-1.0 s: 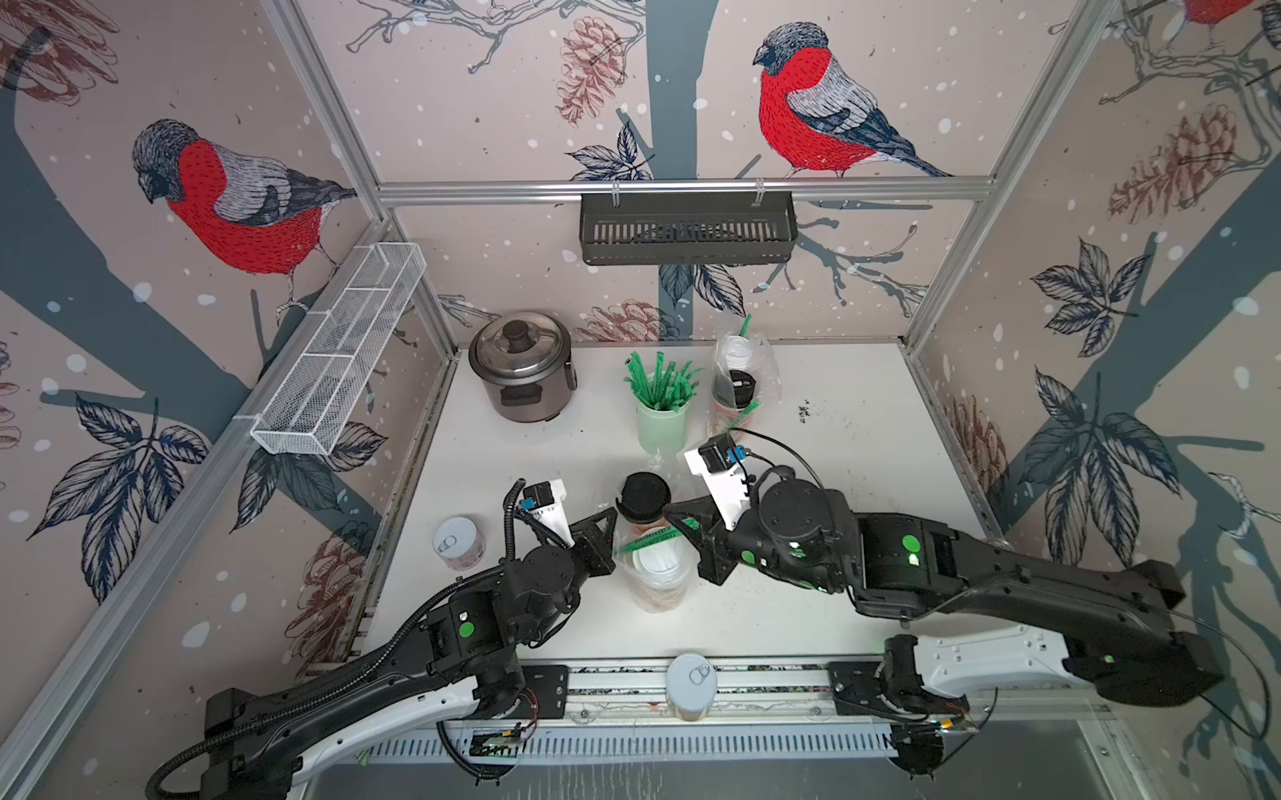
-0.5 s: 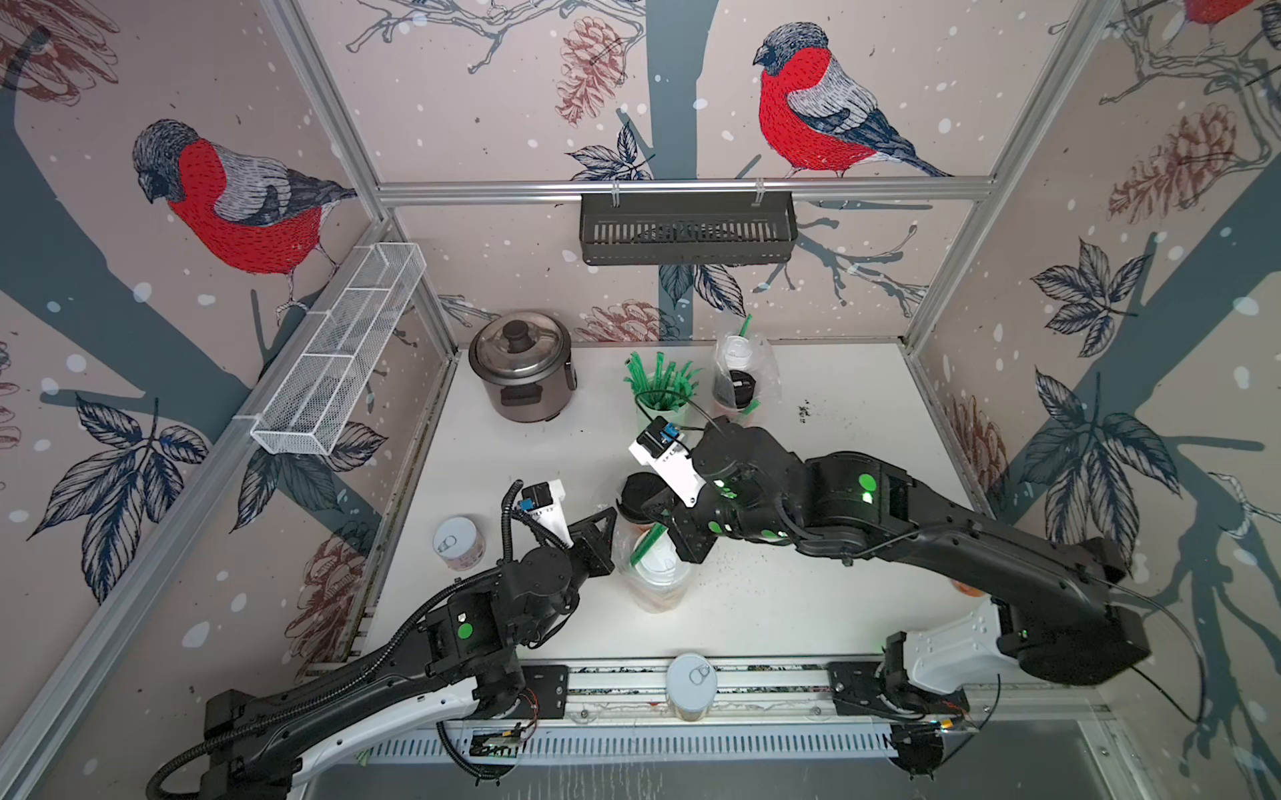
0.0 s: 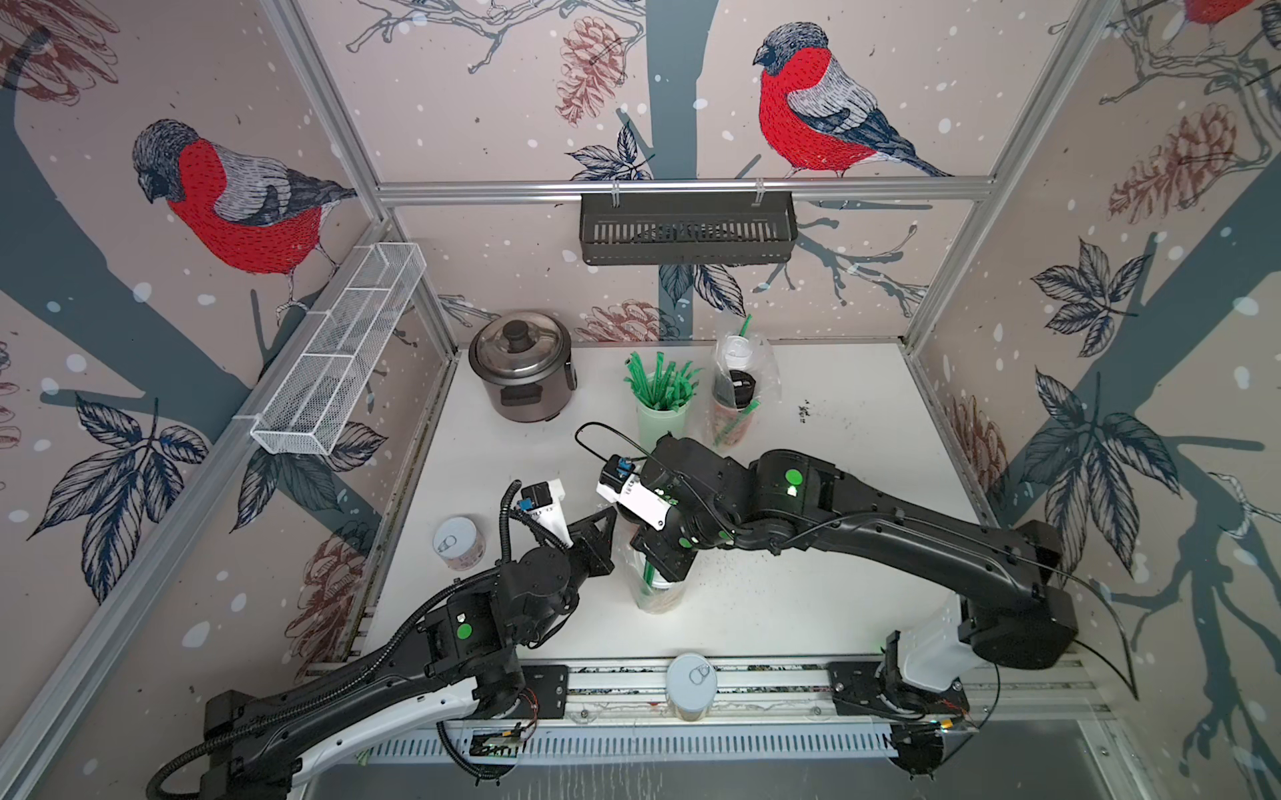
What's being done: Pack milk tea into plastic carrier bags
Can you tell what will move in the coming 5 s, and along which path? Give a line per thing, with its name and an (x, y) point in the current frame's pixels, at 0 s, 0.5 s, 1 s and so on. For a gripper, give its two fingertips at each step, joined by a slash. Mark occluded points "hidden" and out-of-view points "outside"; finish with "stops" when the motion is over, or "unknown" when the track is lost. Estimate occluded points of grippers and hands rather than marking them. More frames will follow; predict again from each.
green wrapped straw: hidden hidden hidden hidden (646, 486) (652, 464) (638, 465) (627, 467) (624, 464) hidden hidden
robot's right gripper: (634, 547)/(635, 545) (635, 569)/(651, 542) (634, 564)/(649, 541) (639, 527)/(640, 526) (658, 451)/(659, 449) (660, 434)/(661, 432) (643, 437)/(645, 435) (629, 436)/(630, 435) (624, 437)/(625, 436) (636, 444)/(637, 443) (641, 460)/(643, 459)

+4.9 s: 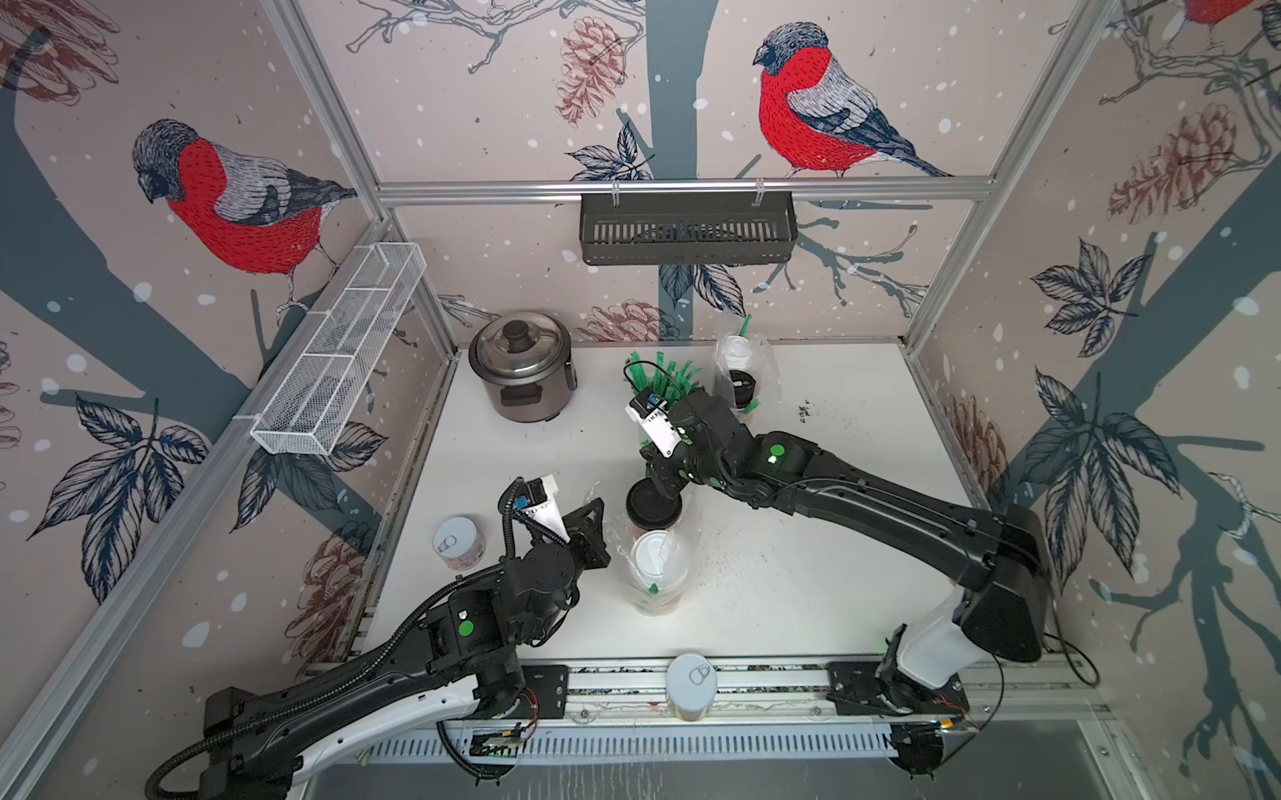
robot's left gripper: (601, 502)/(601, 501) (600, 502)/(603, 501) (581, 501)/(616, 494) (549, 479)/(594, 473) (485, 467)/(543, 445) (468, 479)/(516, 455) (467, 477)/(515, 457) (485, 466)/(533, 455) (484, 454)/(533, 443) stops
robot's right gripper: (642, 455)/(643, 453) (636, 466)/(649, 455) (635, 452)/(670, 421) (727, 399)/(777, 373) (834, 426)/(883, 431) (859, 457)/(909, 472) (862, 446)/(913, 460) (835, 451)/(886, 455) stops

